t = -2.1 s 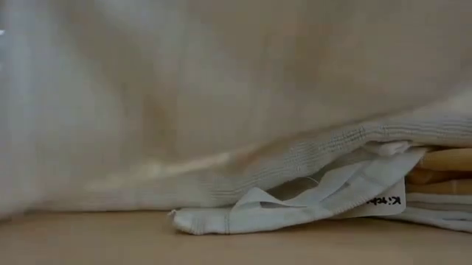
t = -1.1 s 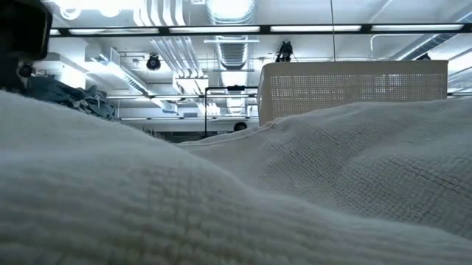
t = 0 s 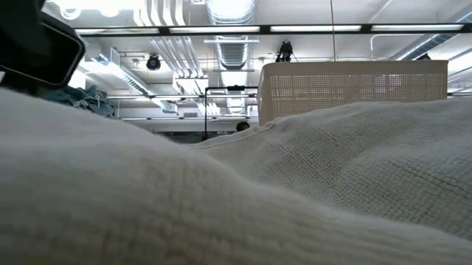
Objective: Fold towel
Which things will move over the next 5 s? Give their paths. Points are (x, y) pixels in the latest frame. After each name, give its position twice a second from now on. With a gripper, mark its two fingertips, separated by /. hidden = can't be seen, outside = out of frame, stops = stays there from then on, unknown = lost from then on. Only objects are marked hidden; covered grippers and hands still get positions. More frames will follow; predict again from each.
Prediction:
cream plaid towel: (236, 180) (229, 171) (229, 138) (247, 98) (285, 92) (258, 105) (226, 124) (246, 121) (276, 121) (292, 122) (275, 129)
robot's left gripper: outside/(34, 90) (102, 168)/(130, 101) (124, 48)/(125, 47) outside outside outside outside outside outside outside outside

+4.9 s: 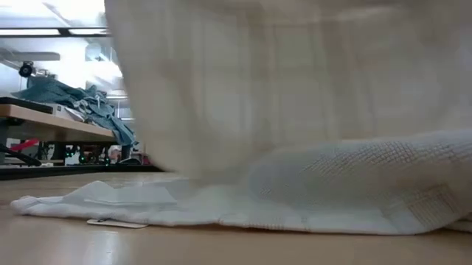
cream plaid towel: (284, 125) (241, 147) (218, 155) (233, 164) (236, 166) (232, 164) (234, 153) (237, 132) (232, 97) (214, 26) (369, 4)
robot's left gripper: outside (97, 65)/(95, 60) (65, 74)/(26, 5) (52, 65)/outside (150, 137)/(162, 125) (161, 170)/(172, 157) (166, 167)/(169, 164) (137, 74)/(137, 73) outside outside outside

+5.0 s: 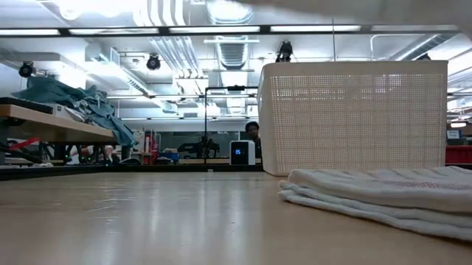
cream plaid towel: (369, 4) (260, 10) (151, 16) (61, 17) (103, 29) (225, 72) (240, 121) (247, 149) (247, 149) (237, 151) (181, 159)
orange checked towel: hidden hidden (361, 55) (374, 60) (389, 76) (395, 119) (402, 141) (402, 149) (402, 149) (400, 150) (395, 156)
robot's left gripper: outside outside outside outside outside outside outside outside outside (242, 108)/(242, 104) (152, 181)/(154, 184)
robot's right gripper: outside outside outside outside outside outside (447, 29)/(453, 37) (441, 23)/(434, 36) (447, 17)/(428, 29) outside/(438, 8) outside/(440, 16)

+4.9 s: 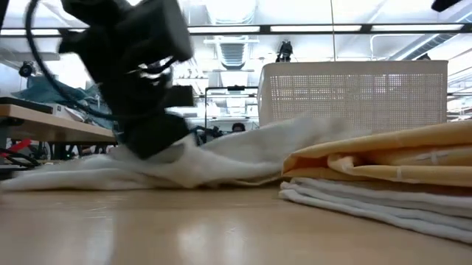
cream plaid towel: (195, 158) (151, 158) (151, 155) (152, 157) stops
orange checked towel: (395, 156) (396, 155) (403, 155) (415, 155) (428, 155) (435, 155) (435, 155) (435, 155) (435, 155) (432, 163) (383, 160)
white towel with red stripes: (395, 200) (395, 200) (400, 197) (413, 192) (426, 186) (434, 183) (434, 183) (434, 183) (434, 183) (432, 184) (372, 185)
robot's left gripper: (173, 191)/(177, 195) (133, 132)/(134, 132) (134, 122)/(134, 122) (129, 124)/(130, 124) (139, 89)/(140, 88) (138, 81)/(139, 80) (152, 75)/(154, 74) (234, 1)/outside (345, 77)/(345, 77) (424, 151)/(424, 151) (289, 192)/(289, 192)
robot's right gripper: outside/(436, 6) outside/(458, 109) outside outside (388, 55)/(392, 61) (320, 94)/(331, 99) (318, 94)/(329, 99) (384, 72)/(384, 79) outside outside outside

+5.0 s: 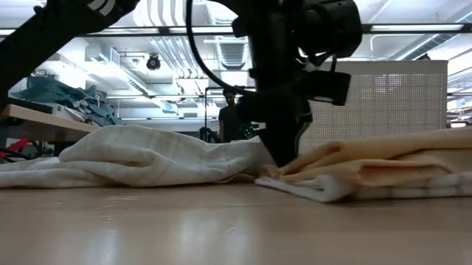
orange checked towel: (383, 160) (380, 160) (380, 162) (382, 160) (388, 157) (385, 162) (375, 167) (363, 166) (368, 166) (391, 165) (391, 163)
white towel with red stripes: (372, 185) (369, 185) (369, 185) (369, 185) (370, 186) (371, 186) (367, 187) (359, 187) (363, 187) (383, 186) (387, 183)
robot's left gripper: (289, 192)/(289, 192) (338, 131)/(338, 131) (370, 164)/(370, 164) (369, 173)/(369, 173) (376, 167)/(376, 167) (391, 126)/(391, 126) (354, 162)/(354, 162) (304, 116)/(304, 116) (227, 153)/(227, 153) (312, 162)/(312, 162) (272, 101)/(272, 101)
robot's right gripper: outside outside outside outside (471, 143)/(471, 143) outside outside outside outside (468, 72)/(468, 72) (415, 131)/(415, 131)

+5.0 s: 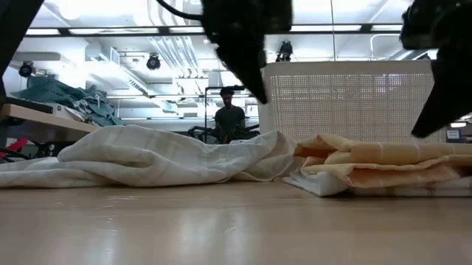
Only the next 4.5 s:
orange checked towel: (391, 163) (395, 162) (406, 160) (417, 158) (424, 157) stops
white towel with red stripes: (387, 183) (391, 183) (401, 182) (412, 180) (418, 179) stops
robot's left gripper: (272, 101)/(272, 101) (230, 80)/(230, 80) (186, 54)/(186, 54) (173, 71)/(173, 71) (175, 111)/(175, 111) (136, 148)/(136, 146) (147, 96)/(148, 95) (124, 124)/(128, 124) (113, 167)/(120, 169) (155, 65)/(156, 65)
robot's right gripper: (415, 131)/(415, 131) (434, 172)/(434, 172) (467, 180)/(467, 180) (463, 137)/(463, 137) (364, 75)/(364, 75) (314, 72)/(314, 72) (271, 77)/(271, 77) (261, 74)/(261, 74) stops

